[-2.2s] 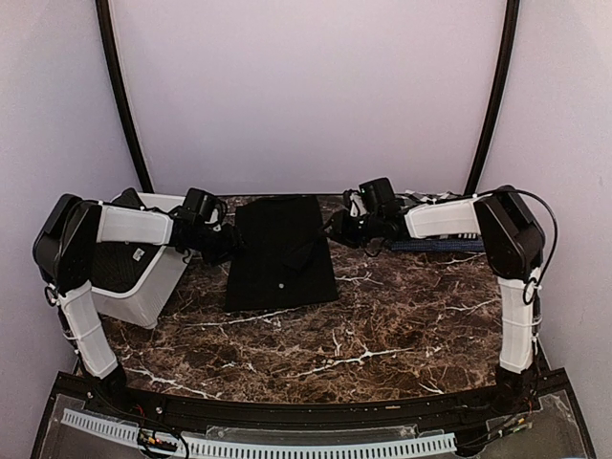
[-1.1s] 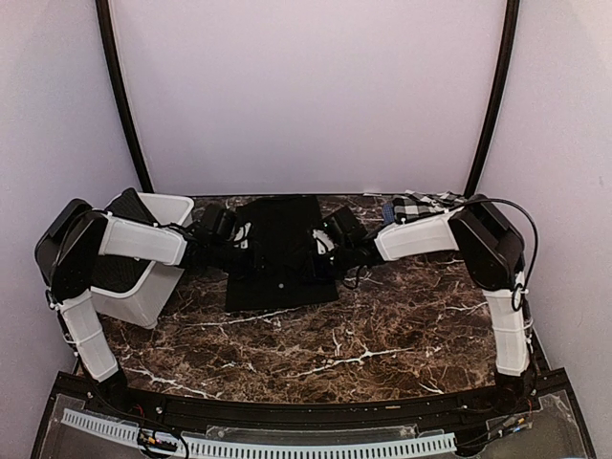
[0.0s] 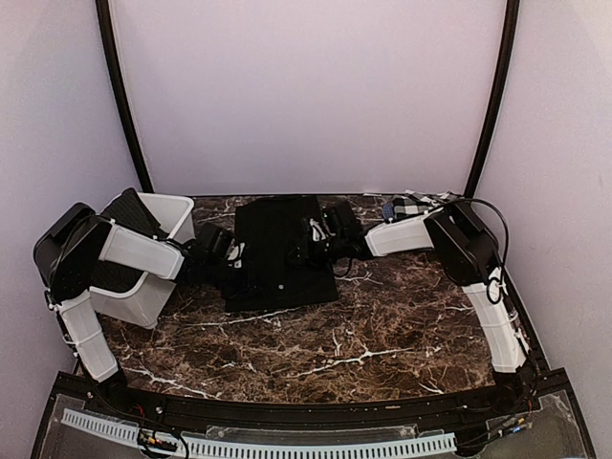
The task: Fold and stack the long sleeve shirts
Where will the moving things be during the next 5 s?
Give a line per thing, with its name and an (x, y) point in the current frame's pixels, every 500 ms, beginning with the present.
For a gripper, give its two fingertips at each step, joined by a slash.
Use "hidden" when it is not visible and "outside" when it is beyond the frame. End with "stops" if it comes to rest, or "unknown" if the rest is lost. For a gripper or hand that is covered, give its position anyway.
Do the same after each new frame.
black button-up shirt: (281, 253) (281, 253) (281, 253) (282, 252) (283, 251) (283, 251) (284, 250) (284, 250) (285, 250) (288, 259) (291, 281)
left gripper: (252, 292)/(257, 285) (252, 292)/(257, 285) (252, 292)/(257, 285) (253, 293)/(258, 286) (268, 257)/(273, 249) (272, 251)/(279, 244) (280, 241)/(286, 233) (274, 248)/(280, 240) (281, 263)/(289, 255) (289, 272)/(296, 265) (289, 291)/(295, 284)
right gripper: (286, 256)/(289, 262) (281, 249)/(284, 254) (281, 249)/(284, 254) (280, 231)/(287, 239) (303, 220)/(311, 228) (314, 225)/(323, 232) (319, 256)/(326, 264) (326, 264)/(332, 273) (330, 268)/(335, 275) (341, 283)/(345, 289) (351, 311)/(355, 317)

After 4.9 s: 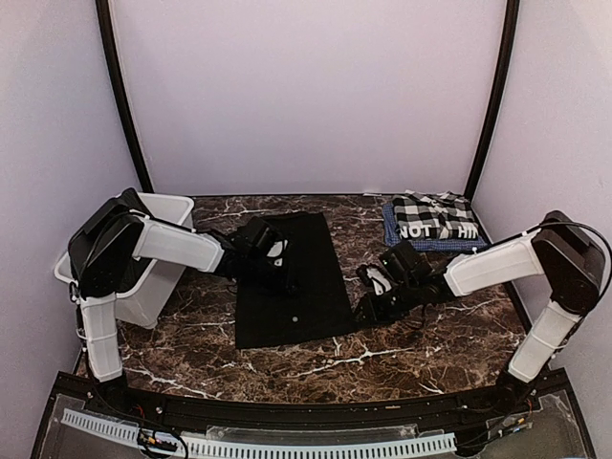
black button-up shirt: (291, 281) (291, 281) (291, 281) (298, 277) (309, 278) stops
left gripper: (292, 294)/(298, 287) (265, 269)/(272, 261) (244, 280)/(252, 272) (261, 275)/(265, 269) (267, 272)/(272, 266) (254, 266)/(261, 257) (241, 322)/(250, 314) (242, 335)/(250, 327) (244, 340)/(250, 334) (247, 338)/(250, 334) (247, 334)/(250, 330)
right gripper: (354, 317)/(357, 321) (334, 271)/(341, 281) (318, 263)/(323, 272) (335, 268)/(339, 273) (353, 267)/(357, 272) (358, 261)/(364, 272) (364, 310)/(370, 320) (367, 320)/(372, 330) (369, 326)/(373, 334) (369, 326)/(372, 331) (371, 318)/(374, 323)

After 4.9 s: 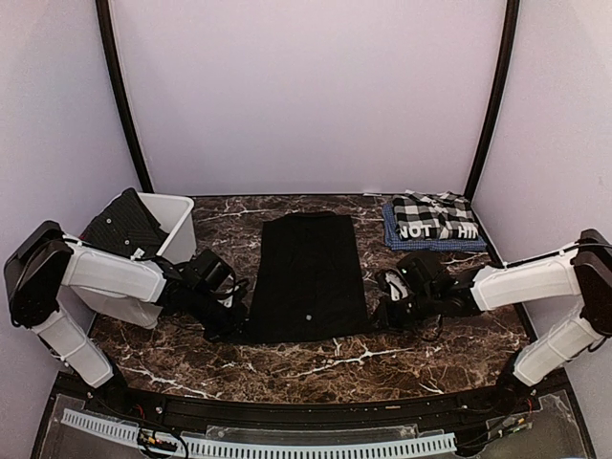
black button-up shirt: (309, 279) (315, 279) (317, 258) (316, 255) (306, 309) (309, 305) (312, 299) (313, 291) stops
left gripper: (247, 338)/(250, 334) (249, 323)/(251, 319) (261, 262)/(264, 258) (271, 242)/(273, 238) (271, 277)/(274, 272) (270, 266)/(273, 262) (274, 260)/(277, 256) (272, 250)/(275, 246) (272, 236)/(283, 229) (280, 265)/(289, 255) (270, 289)/(279, 280)
right gripper: (370, 321)/(373, 326) (373, 310)/(376, 315) (361, 248)/(364, 253) (356, 235)/(359, 240) (358, 282)/(361, 287) (365, 268)/(368, 273) (369, 269)/(371, 274) (371, 266)/(374, 271) (346, 252)/(353, 261) (327, 258)/(334, 266) (323, 260)/(331, 266)

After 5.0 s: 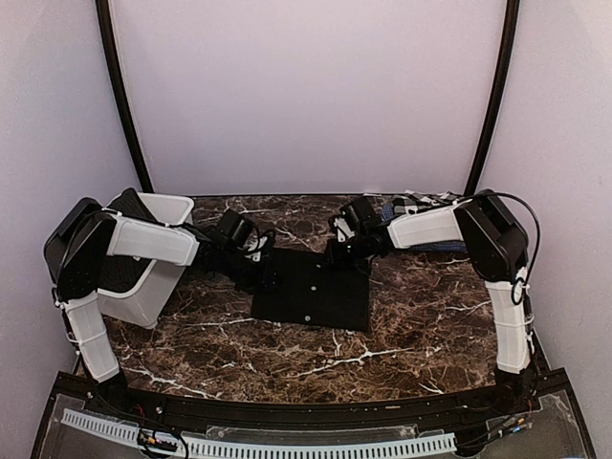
black button-up shirt: (313, 290) (311, 290) (309, 291) (308, 291) (308, 291) (308, 291) (306, 291) (294, 290) (277, 280) (258, 247) (256, 251)
left gripper: (271, 289)/(279, 280) (265, 292)/(273, 284) (260, 296)/(267, 287) (255, 295)/(263, 284) (255, 290)/(263, 279) (258, 287)/(266, 278) (260, 285)/(265, 278) (247, 274)/(250, 269) (240, 248)/(243, 244) (251, 210)/(253, 204) (276, 213)/(280, 207)
right gripper: (322, 260)/(330, 266) (334, 260)/(341, 266) (346, 260)/(353, 266) (352, 256)/(359, 262) (359, 232)/(366, 239) (368, 216)/(376, 225) (367, 228)/(375, 237) (349, 261)/(356, 269) (325, 275)/(330, 285) (282, 273)/(286, 283) (263, 271)/(267, 281)

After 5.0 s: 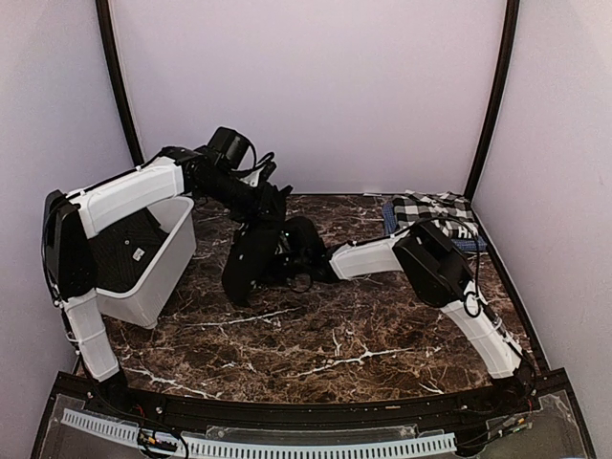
black button-up shirt: (256, 251) (260, 259) (263, 262) (275, 265) (293, 279) (296, 282) (296, 282) (298, 286) (302, 298) (305, 309) (305, 309)
left gripper: (278, 213)/(282, 208) (288, 218)/(292, 212) (295, 217)/(299, 211) (310, 233)/(314, 227) (334, 259)/(344, 252) (289, 262)/(300, 253) (252, 267)/(261, 258) (248, 283)/(254, 275) (246, 297)/(252, 289) (243, 304)/(250, 294) (253, 286)/(261, 277)
right gripper: (261, 271)/(266, 281) (258, 285)/(264, 295) (251, 303)/(260, 313) (302, 280)/(313, 292) (358, 261)/(368, 273) (354, 262)/(363, 274) (346, 265)/(353, 275) (345, 268)/(351, 277) (349, 274)/(354, 283) (350, 275)/(356, 285) (338, 266)/(344, 276)

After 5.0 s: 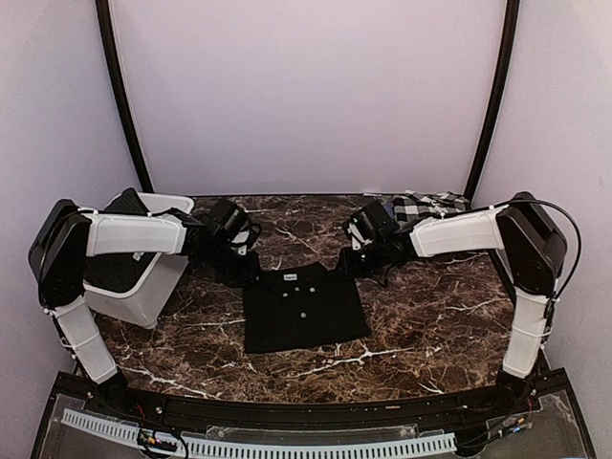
black button-up shirt: (305, 309) (306, 309) (306, 309) (306, 309) (305, 310) (304, 313) (304, 317) (305, 325) (303, 335) stops
folded black-and-white plaid shirt: (434, 216) (434, 216) (434, 216) (434, 216) (433, 217) (428, 218) (410, 224) (367, 237) (319, 251) (313, 253) (313, 253)
folded blue checked shirt: (434, 228) (434, 228) (434, 228) (434, 228) (433, 228) (428, 230) (410, 235) (367, 250) (320, 262) (314, 265) (314, 265)
left gripper: (254, 285)/(262, 275) (270, 292)/(276, 284) (277, 291)/(284, 283) (286, 289)/(294, 281) (303, 298)/(311, 289) (315, 314)/(324, 306) (316, 315)/(326, 307) (299, 288)/(308, 279) (260, 285)/(268, 276) (239, 297)/(249, 290) (231, 327)/(242, 320)
right gripper: (337, 266)/(343, 275) (345, 279)/(352, 289) (362, 252)/(369, 261) (372, 244)/(386, 252) (373, 245)/(392, 252) (366, 247)/(386, 252) (346, 250)/(365, 255) (303, 254)/(316, 262) (261, 280)/(273, 287) (248, 273)/(262, 279) (300, 282)/(316, 293)

